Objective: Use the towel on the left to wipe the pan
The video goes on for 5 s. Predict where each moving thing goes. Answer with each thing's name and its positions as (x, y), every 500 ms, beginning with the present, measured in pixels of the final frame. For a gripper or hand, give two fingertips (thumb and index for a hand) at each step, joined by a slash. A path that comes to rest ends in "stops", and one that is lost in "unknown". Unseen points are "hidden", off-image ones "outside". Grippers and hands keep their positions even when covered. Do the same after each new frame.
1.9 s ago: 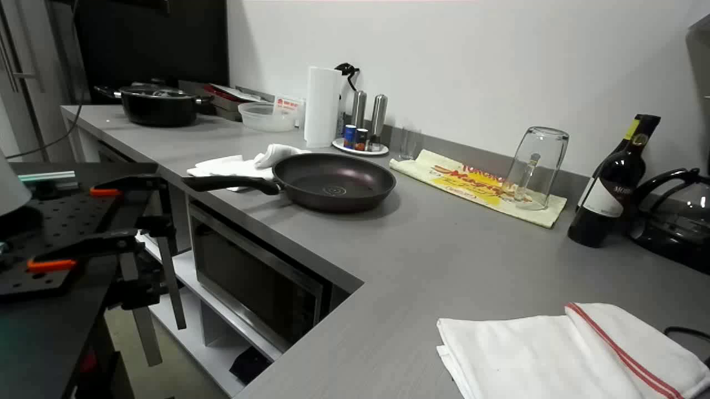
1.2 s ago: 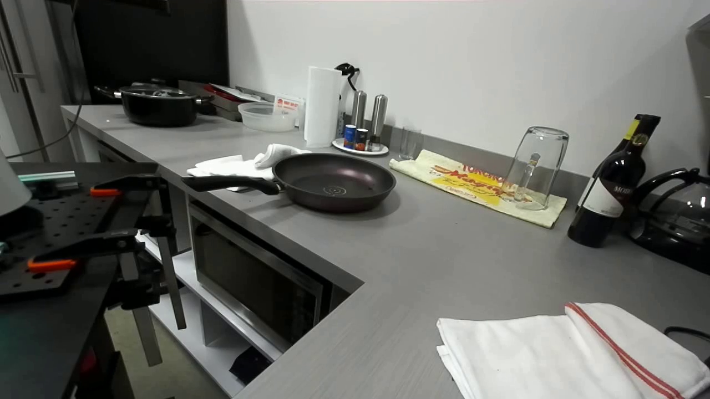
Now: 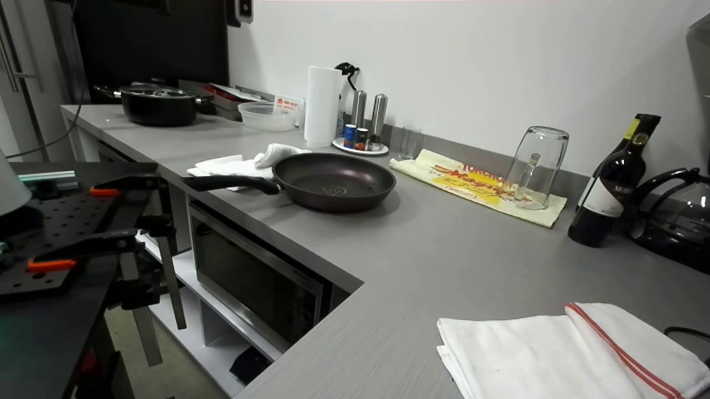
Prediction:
gripper: (248, 24)/(237, 30) (248, 89)/(234, 87) (277, 104)/(261, 98) (277, 116)/(261, 108) (274, 124)/(259, 114) (283, 134)/(267, 125) (284, 143)/(268, 135) (291, 150)/(275, 141) (288, 155)/(273, 146) (285, 152)/(271, 144) (284, 149)/(270, 140)

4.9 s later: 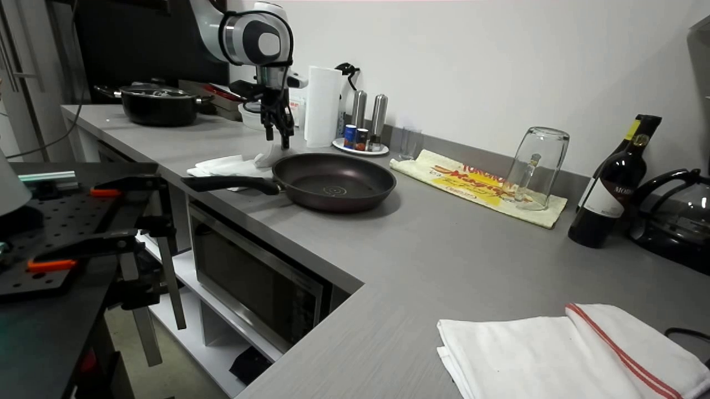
white paper towel: (281, 156) (281, 156) (281, 156) (281, 154) (286, 125) (311, 137) (335, 148) (342, 163) (344, 172) (354, 178) (363, 181)
gripper: (285, 149)/(271, 140) (283, 154)/(269, 145) (278, 165)/(270, 160) (276, 158)/(274, 157) (282, 125)/(280, 124) (311, 114)/(309, 113) (342, 140)/(339, 140) (339, 160)/(337, 160) (335, 177)/(332, 177) (352, 181)/(349, 181) (360, 189)/(357, 189)

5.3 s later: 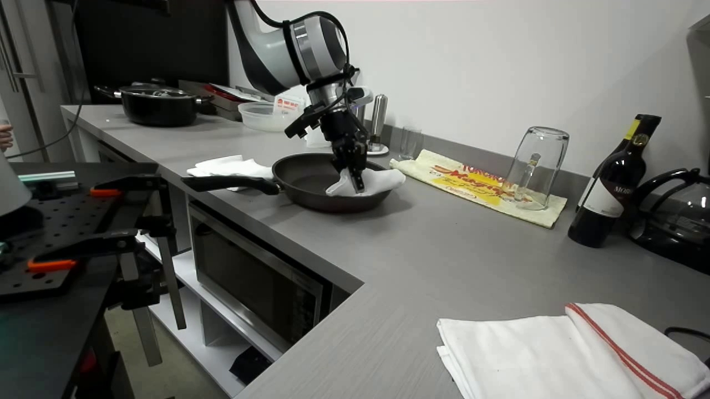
white paper towel: (364, 183) (364, 184) (361, 185) (352, 185) (337, 182) (325, 177) (316, 171) (314, 164) (313, 145) (302, 127) (283, 129)
human hand: (1, 120)/(11, 127) (1, 122)/(10, 130) (2, 118)/(14, 126) (3, 114)/(16, 122) (3, 110)/(16, 118) (3, 105)/(16, 113) (3, 100)/(16, 108) (3, 79)/(15, 88) (0, 57)/(8, 64) outside outside
gripper: (360, 192)/(357, 193) (361, 199)/(358, 199) (357, 202)/(354, 202) (343, 200)/(340, 199) (327, 191)/(326, 190) (313, 183)/(312, 181) (300, 171)/(299, 170) (300, 169)/(299, 167) (308, 142)/(307, 140) (297, 121)/(295, 120) (277, 125)/(276, 124)

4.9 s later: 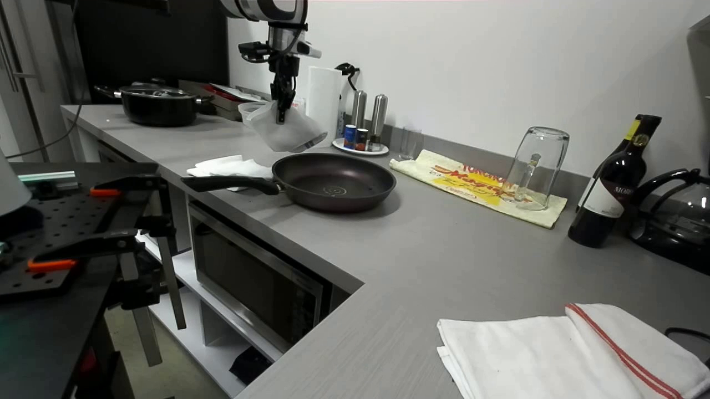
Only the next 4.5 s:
white paper towel: (286, 127) (272, 132) (267, 137) (272, 145) (270, 156) stops
gripper: (281, 124)/(280, 123) (266, 130)/(264, 128) (261, 135)/(259, 134) (273, 141)/(269, 139) (283, 139)/(272, 133) (289, 132)/(275, 126) (301, 124)/(287, 117) (315, 65)/(298, 63) (297, 6)/(280, 12) outside

